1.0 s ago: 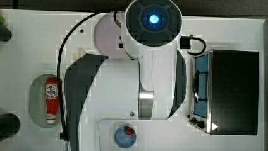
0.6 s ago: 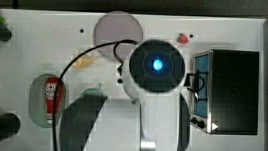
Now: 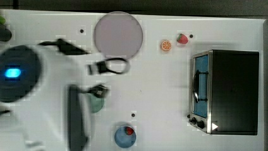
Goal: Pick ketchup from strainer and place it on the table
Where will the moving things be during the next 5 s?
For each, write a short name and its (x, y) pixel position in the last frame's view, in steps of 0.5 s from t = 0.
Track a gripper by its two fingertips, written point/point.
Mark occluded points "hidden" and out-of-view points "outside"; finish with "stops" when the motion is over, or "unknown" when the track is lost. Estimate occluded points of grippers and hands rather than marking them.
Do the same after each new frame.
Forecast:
red ketchup bottle: hidden (53, 99) (53, 99) (54, 99) hidden (57, 99) (43, 105) hidden hidden hidden hidden
green oval strainer: hidden (48, 101) (48, 101) (48, 101) (48, 97) (49, 97) (48, 108) stops
gripper: (98, 88)/(73, 75) (50, 102)/(25, 99) (39, 101)/(16, 102) (53, 97)/(33, 98) (62, 94)/(43, 93) (58, 95)/(45, 94) (48, 105)/(34, 102) (32, 93)/(15, 91) (73, 75)/(57, 72) (137, 63)/(123, 57) (168, 74)/(156, 66)

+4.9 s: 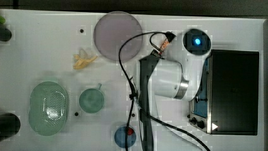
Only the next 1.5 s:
gripper: (168, 71)/(156, 63) (151, 85)/(140, 79) (143, 89)/(128, 82) (157, 78)/(140, 67)

